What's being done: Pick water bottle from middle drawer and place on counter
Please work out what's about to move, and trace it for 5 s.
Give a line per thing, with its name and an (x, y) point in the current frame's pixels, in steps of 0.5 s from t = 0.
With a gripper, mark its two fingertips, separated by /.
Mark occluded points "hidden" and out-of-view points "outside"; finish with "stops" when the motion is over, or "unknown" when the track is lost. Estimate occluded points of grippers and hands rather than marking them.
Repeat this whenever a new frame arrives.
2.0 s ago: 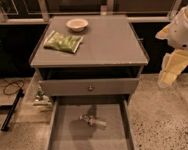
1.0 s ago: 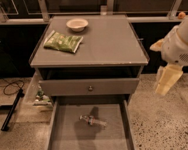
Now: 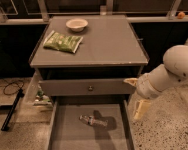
clear plastic water bottle: (94, 121) (94, 121) (94, 121) (94, 121) (94, 121) (94, 121) (94, 121) (94, 121) (94, 121) (93, 123) (91, 127)
robot gripper: (124, 81)/(135, 120) (119, 83)/(130, 120) (114, 87)/(123, 124) (107, 93)/(114, 128) (101, 98)/(106, 131) (98, 100)/(103, 132) (97, 101)/(102, 132) (95, 108)/(98, 138) (93, 114)/(94, 142) (93, 114)/(92, 141) (91, 117)/(92, 139)

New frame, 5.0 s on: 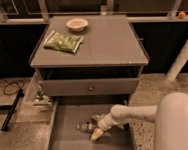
clear plastic water bottle: (91, 127) (91, 127) (91, 127) (93, 127) (98, 126) (106, 123) (116, 114) (123, 103) (122, 95) (121, 82) (120, 64)
robot gripper: (91, 117)/(92, 139) (91, 120)/(91, 136) (91, 121)/(90, 134) (92, 121)/(91, 134) (97, 120)/(97, 134) (105, 117)/(105, 131) (115, 108)/(116, 123) (122, 96)/(122, 111) (121, 88)/(122, 104) (120, 74)/(121, 91) (120, 55)/(122, 74)

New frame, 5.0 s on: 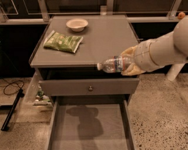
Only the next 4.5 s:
clear plastic water bottle: (120, 64) (116, 55) (111, 46) (108, 38) (106, 32) (106, 31) (110, 37) (110, 39) (110, 40) (110, 41)
robot gripper: (120, 55)/(122, 74) (116, 46)/(117, 65) (112, 37)/(113, 56) (108, 30)/(109, 48) (107, 25)/(106, 41) (107, 24)/(105, 39) (111, 31)/(108, 44) (111, 34)/(107, 46) (111, 35)/(107, 47) (110, 34)/(106, 49)

